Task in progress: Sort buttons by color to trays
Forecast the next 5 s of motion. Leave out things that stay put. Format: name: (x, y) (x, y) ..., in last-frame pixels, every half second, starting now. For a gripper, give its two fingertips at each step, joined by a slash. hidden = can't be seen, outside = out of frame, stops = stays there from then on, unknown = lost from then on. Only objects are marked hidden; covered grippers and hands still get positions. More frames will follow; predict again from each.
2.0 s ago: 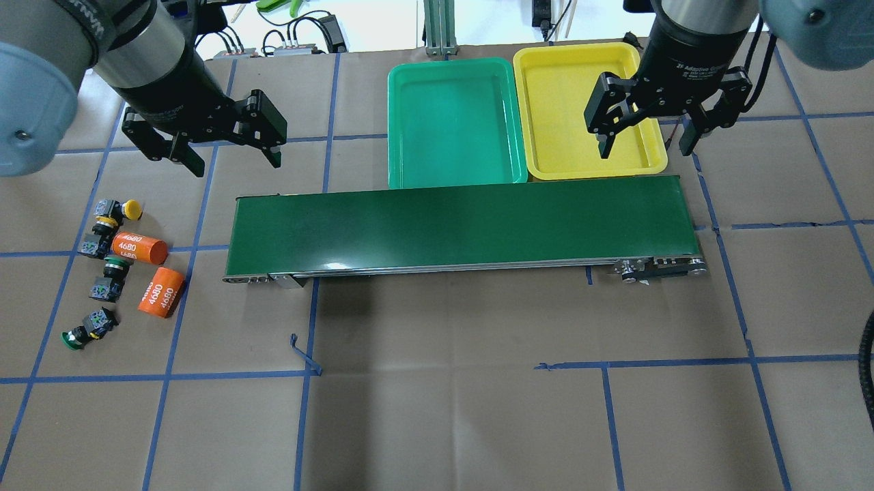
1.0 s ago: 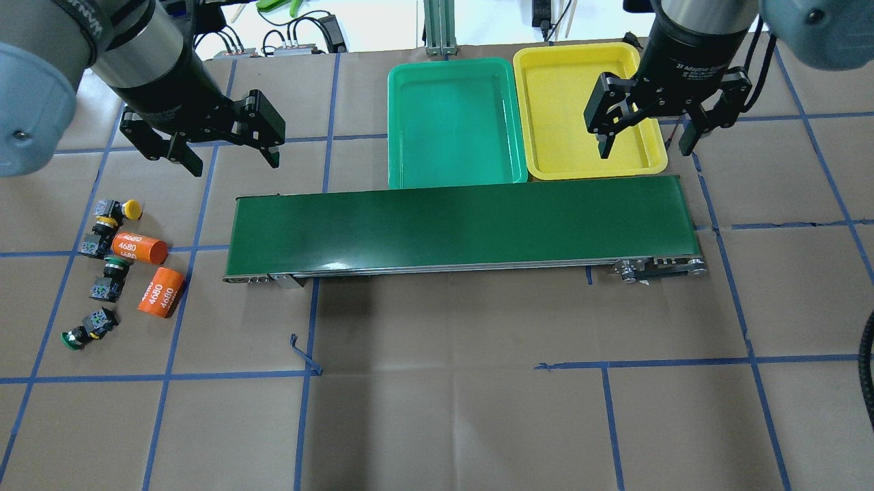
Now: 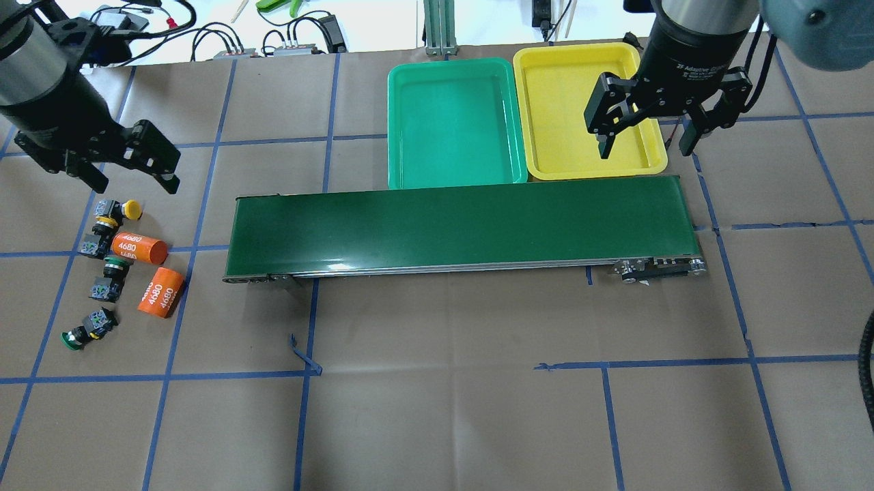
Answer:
orange cylinder marked 4680: (161, 291) (161, 291) (161, 291) (161, 291) (160, 291) (156, 281) (181, 249) (224, 232) (260, 230) (288, 228) (313, 228)
robot's left gripper: (110, 189)/(175, 189) (60, 244)/(112, 252) (101, 261)/(144, 272) (134, 271)/(173, 283) (148, 285)/(183, 295) (153, 280)/(174, 286) (174, 242)/(195, 252) (227, 223)/(242, 240) (264, 222)/(267, 245) (291, 218)/(290, 241) (285, 201)/(285, 244)

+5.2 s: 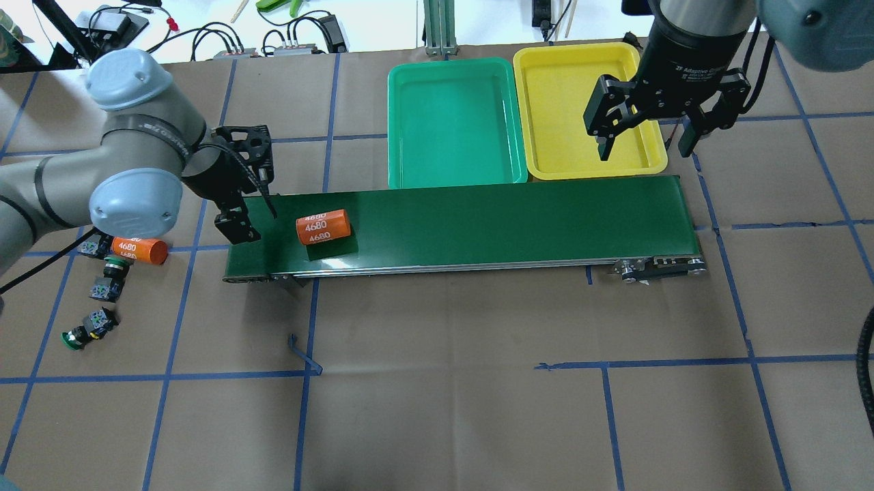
orange cylinder marked 4680: (324, 228) (352, 226) (381, 225) (410, 223) (439, 222) (467, 221) (496, 220) (524, 218) (553, 217) (582, 215) (613, 212)
green push button: (89, 329) (89, 329) (89, 329) (88, 328) (86, 326) (90, 310) (110, 259) (194, 209) (273, 213) (301, 224) (333, 225)
robot's left gripper: (250, 194)/(255, 237) (124, 211)/(142, 249) (67, 273)/(90, 303) (75, 300)/(96, 331) (91, 312)/(108, 339) (91, 310)/(100, 324) (120, 255)/(128, 271) (209, 196)/(211, 215) (292, 205)/(291, 224) (303, 210)/(301, 239) (251, 180)/(256, 225)
robot's right gripper: (605, 155)/(679, 152) (607, 174)/(670, 155) (608, 208)/(643, 167) (601, 212)/(606, 161) (595, 213)/(598, 160) (583, 230)/(583, 176) (587, 241)/(580, 187) stops

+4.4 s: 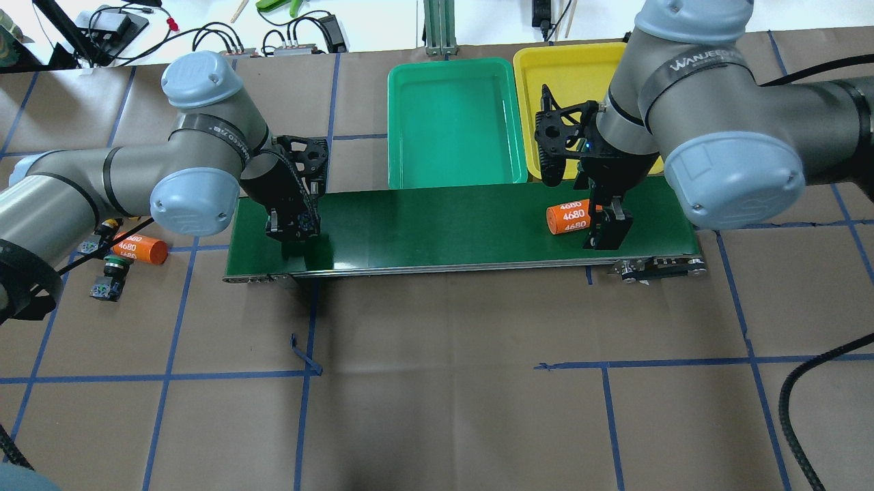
orange cylinder marked 4680: (574, 215) (605, 213) (639, 212) (675, 213) (712, 215) (737, 215) hidden hidden hidden (731, 198) (731, 198)
green push button: (292, 224) (325, 224) (356, 225) (384, 223) (412, 222) (440, 220) (468, 218) (497, 218) (525, 216) (549, 200) (564, 149)
green push button: (111, 280) (111, 280) (111, 280) (111, 280) (111, 280) (109, 278) (103, 272) (114, 230) (209, 207) (271, 213) (287, 225)
robot's left gripper: (303, 213)/(302, 236) (274, 186)/(276, 230) (164, 183)/(179, 224) (68, 224)/(97, 254) (68, 261)/(103, 276) (94, 277)/(124, 287) (99, 276)/(116, 282) (111, 234)/(128, 244) (205, 202)/(214, 220) (279, 210)/(280, 231) (293, 215)/(291, 235)
robot's right gripper: (588, 244)/(580, 190) (587, 244)/(578, 190) (587, 244)/(579, 190) (585, 243)/(576, 190) (579, 245)/(571, 194) (538, 245)/(530, 195) (500, 240)/(495, 193) (500, 242)/(498, 197) (536, 230)/(534, 199) (562, 211)/(560, 190) (581, 163)/(579, 140)

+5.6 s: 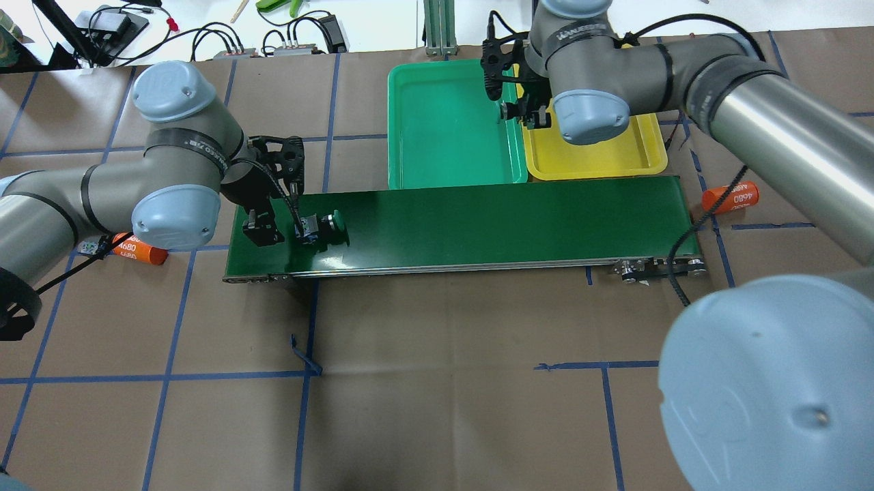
green push button: (522, 110) (502, 127) (483, 143) (470, 154) stops
green push button: (321, 228) (348, 226) (376, 224) (403, 222) (431, 221) (459, 220) (487, 218) (515, 218) (541, 208) (563, 178) (548, 134)
yellow push button: (98, 239) (98, 239) (98, 239) (98, 239) (98, 239) (95, 237) (90, 233) (132, 202) (217, 201) (273, 217) (304, 229)
robot's left gripper: (277, 198)/(278, 237) (166, 183)/(180, 218) (83, 208)/(107, 235) (66, 213)/(90, 233) (80, 222)/(103, 239) (94, 234)/(113, 248) (91, 231)/(102, 240) (130, 200)/(139, 214) (227, 184)/(228, 202) (283, 215)/(281, 235) (279, 202)/(277, 241)
robot's right gripper: (529, 123)/(528, 102) (485, 148)/(484, 128) (492, 163)/(489, 121) (529, 193)/(522, 146) (529, 209)/(523, 160) (507, 216)/(505, 170) (501, 227)/(496, 183) (516, 235)/(508, 193) (544, 222)/(539, 198) (571, 197)/(567, 176) (556, 140)/(552, 119)

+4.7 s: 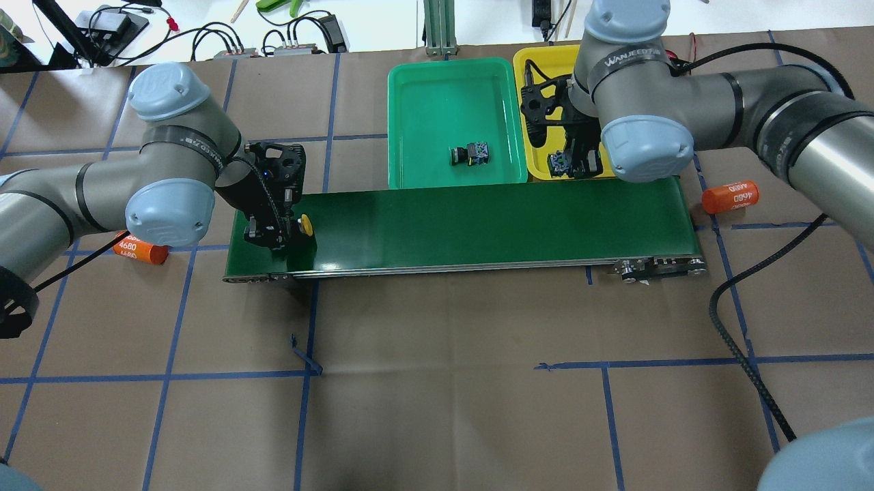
green push button: (571, 161) (532, 115) (482, 104) (479, 112) (477, 120) stops
yellow push button: (287, 228) (317, 230) (346, 228) (376, 227) (405, 226) (435, 225) (465, 224) (494, 224) (521, 220) (552, 208) (576, 167)
yellow push button: hidden hidden (119, 210) (119, 209) (119, 208) (124, 202) (143, 182) (189, 177) (259, 203) (301, 222) (316, 224)
robot's left gripper: (288, 217)/(285, 240) (253, 191)/(256, 234) (153, 175)/(166, 213) (113, 177)/(113, 216) (124, 183)/(116, 220) (129, 198)/(125, 215) (138, 185)/(138, 198) (199, 172)/(201, 185) (269, 197)/(270, 211) (308, 211)/(307, 233) (246, 186)/(246, 229)
robot's right gripper: (573, 173)/(569, 151) (533, 125)/(529, 105) (484, 111)/(482, 90) (491, 117)/(487, 78) (534, 138)/(527, 97) (527, 180)/(524, 135) (500, 219)/(499, 173) (495, 239)/(494, 194) (522, 232)/(519, 201) (557, 218)/(555, 198) (597, 188)/(594, 168)

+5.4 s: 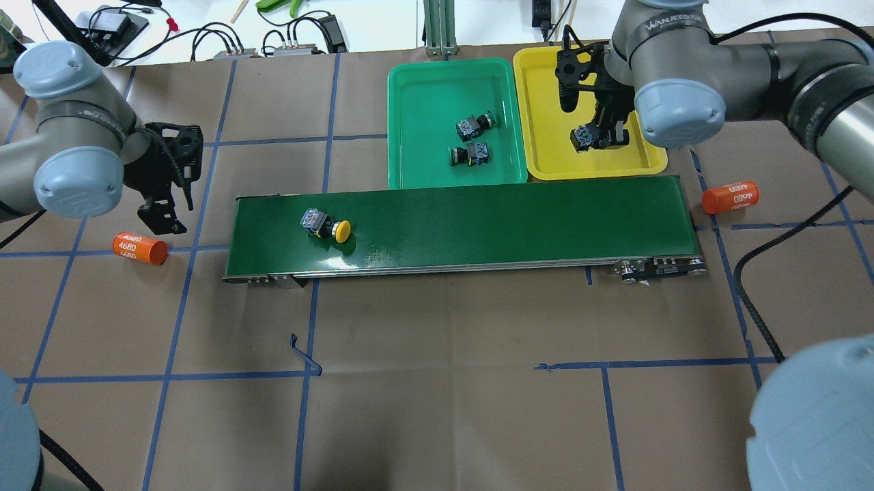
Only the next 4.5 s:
orange cylinder marked 4680: (139, 247) (139, 247) (139, 247) (142, 240) (154, 226) (238, 216) (280, 223) (311, 224) (341, 225) (371, 226)
yellow push button: (594, 134) (588, 140) (582, 147) (582, 147) (582, 147) hidden hidden hidden hidden (582, 147)
yellow push button: (326, 225) (355, 224) (383, 222) (412, 221) (440, 220) (468, 218) (497, 217) (527, 212) (558, 208) (594, 181)
robot's left gripper: (186, 189)/(182, 231) (149, 210)/(130, 252) (151, 226)/(131, 265) (151, 234)/(141, 255) (161, 220)/(154, 243) (240, 210)/(237, 233) (283, 213)/(282, 238) (279, 189)/(282, 232) (274, 144)/(300, 179) (254, 113)/(311, 126)
robot's right gripper: (600, 144)/(599, 123) (595, 132)/(595, 114) (593, 136)/(593, 100) (593, 141)/(590, 97) (563, 175)/(558, 129) (514, 214)/(515, 168) (495, 233)/(500, 189) (524, 227)/(528, 186) (566, 221)/(567, 197) (608, 199)/(607, 182)

